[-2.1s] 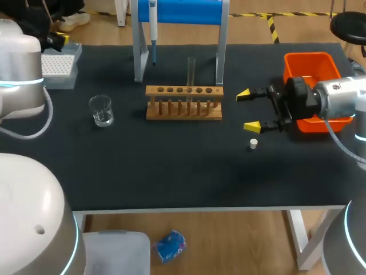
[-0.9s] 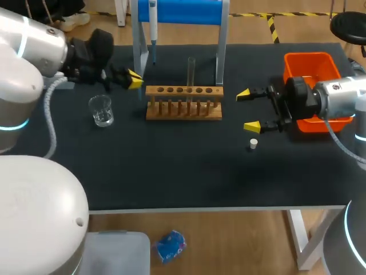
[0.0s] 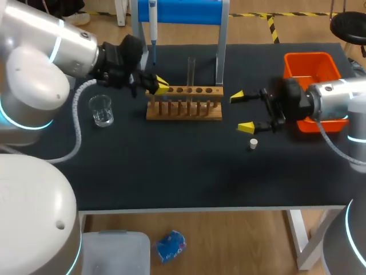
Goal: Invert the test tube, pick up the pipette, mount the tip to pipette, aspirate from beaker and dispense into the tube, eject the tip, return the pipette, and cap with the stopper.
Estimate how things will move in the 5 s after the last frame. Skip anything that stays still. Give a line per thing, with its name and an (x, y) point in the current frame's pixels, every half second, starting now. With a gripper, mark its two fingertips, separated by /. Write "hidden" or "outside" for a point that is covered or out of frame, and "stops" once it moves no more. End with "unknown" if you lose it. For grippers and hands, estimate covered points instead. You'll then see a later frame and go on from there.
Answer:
translucent blue pipette tip: (165, 96) (188, 105) (198, 112) (201, 113) (205, 113) (205, 114) (216, 118) (226, 122) (235, 125) stops
robot's left gripper: (167, 87)/(167, 88) (190, 95)/(190, 97) (201, 103)/(201, 105) (204, 104)/(204, 106) (208, 104)/(208, 106) (207, 104)/(208, 106) (204, 93)/(207, 103) (178, 57)/(188, 80) (152, 45)/(167, 65) (149, 43)/(165, 62) (134, 23)/(156, 34)
robot's right gripper: (236, 126)/(229, 102) (218, 125)/(210, 102) (207, 125)/(200, 102) (200, 125)/(194, 103) (195, 118)/(193, 109) (195, 116)/(194, 114) (196, 117)/(196, 116) (210, 123)/(210, 121) (226, 128)/(225, 126) stops

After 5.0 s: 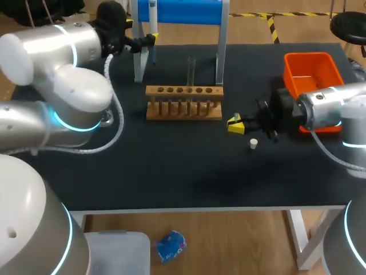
white and blue pipette: (153, 27) (153, 27) (153, 27) (153, 27) (153, 27) (153, 27) (153, 27) (153, 27) (153, 27) (154, 24) (154, 17)
robot's left gripper: (134, 23)/(156, 34) (140, 19)/(164, 26) (144, 17)/(168, 24) (143, 14)/(168, 19) (147, 14)/(164, 16) (148, 14)/(160, 15) (148, 14)/(160, 15) (148, 15)/(158, 15) (149, 15)/(157, 15) (149, 12)/(156, 12) outside

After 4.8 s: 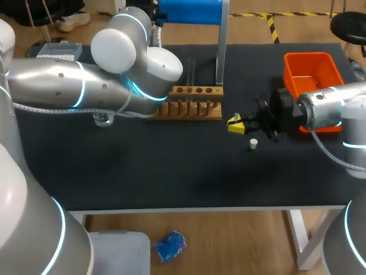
translucent blue pipette tip: (236, 124) (236, 124) (236, 124) (236, 124) (236, 124) (236, 124) (236, 124) (231, 125) (225, 126) (213, 125) (208, 120)
white and blue pipette: (154, 19) (155, 13) (154, 12) (161, 19) (177, 34) (172, 40) (181, 45) (193, 50) (204, 56) (209, 56) (210, 57)
robot's left gripper: (147, 3)/(154, 4) outside outside outside/(166, 2) (178, 20)/(183, 26) (175, 29)/(177, 35) (182, 33)/(182, 40) (205, 46)/(205, 52) (208, 46)/(208, 52) (215, 45)/(214, 51) (216, 47)/(215, 53)
robot's right gripper: (226, 128)/(226, 126) (226, 128)/(226, 126) (226, 128)/(226, 126) (226, 128)/(226, 126) (226, 128)/(226, 126) (226, 128)/(226, 126) (226, 128)/(226, 126) (226, 128)/(226, 126) (216, 129)/(216, 127) (203, 128)/(203, 126) (199, 123)/(198, 121)

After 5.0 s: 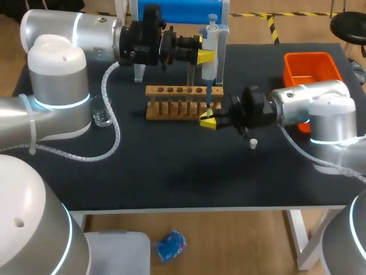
translucent blue pipette tip: (208, 120) (206, 118) (209, 116) (209, 116) (208, 115) (208, 113) (207, 113) (206, 114) (205, 115) (182, 109) (177, 113)
white and blue pipette: (210, 57) (210, 57) (210, 57) (210, 57) (210, 56) (211, 54) (211, 55) (210, 56) (210, 58) (185, 53) (179, 56)
robot's left gripper: (216, 47)/(215, 53) (216, 47)/(215, 53) (216, 47)/(215, 53) (216, 46)/(215, 53) (216, 46)/(216, 52) (216, 44)/(216, 50) (216, 43)/(216, 49) (216, 42)/(216, 48) (216, 47)/(215, 53) (190, 41)/(190, 47) (183, 44)/(184, 51)
robot's right gripper: (199, 123)/(198, 121) (196, 120)/(196, 118) (199, 117)/(198, 115) (199, 117)/(199, 116) (198, 116)/(197, 114) (198, 113)/(198, 112) (197, 111)/(197, 110) (197, 110)/(196, 108) (207, 127)/(201, 112) (219, 135)/(208, 111) (219, 135)/(208, 111)

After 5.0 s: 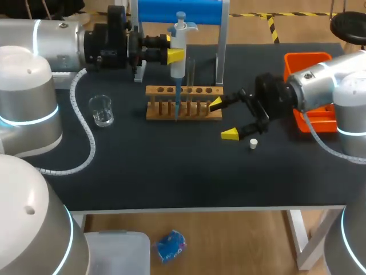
translucent blue pipette tip: (177, 113) (150, 108) (123, 103) (101, 100) (98, 102) (99, 104) (101, 107) (102, 110) (103, 112) stops
white and blue pipette: (179, 56) (148, 53) (117, 50) (91, 49) (87, 52) (87, 55) (89, 60) (90, 66) (91, 69) stops
robot's left gripper: (183, 44)/(184, 51) (144, 33)/(146, 39) (107, 35)/(109, 41) (91, 37)/(94, 42) (87, 39)/(90, 44) (87, 43)/(90, 48) (89, 50)/(92, 56) (89, 56)/(93, 61) (90, 60)/(94, 64) stops
robot's right gripper: (219, 135)/(208, 111) (189, 139)/(185, 115) (158, 148)/(161, 123) (140, 150)/(146, 126) (127, 145)/(134, 124) (118, 138)/(126, 119) (114, 139)/(122, 120) stops

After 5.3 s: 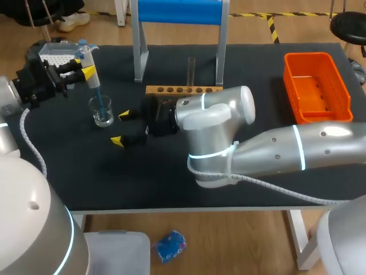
robot's right gripper: (111, 141)/(117, 120) (112, 134)/(117, 111) (123, 110)/(124, 85) (135, 81)/(134, 57) (122, 59)/(118, 36) (123, 58)/(115, 37) (109, 47)/(106, 31) (88, 32)/(87, 31) (77, 36)/(77, 36) (75, 39)/(75, 39) (77, 41)/(77, 41)

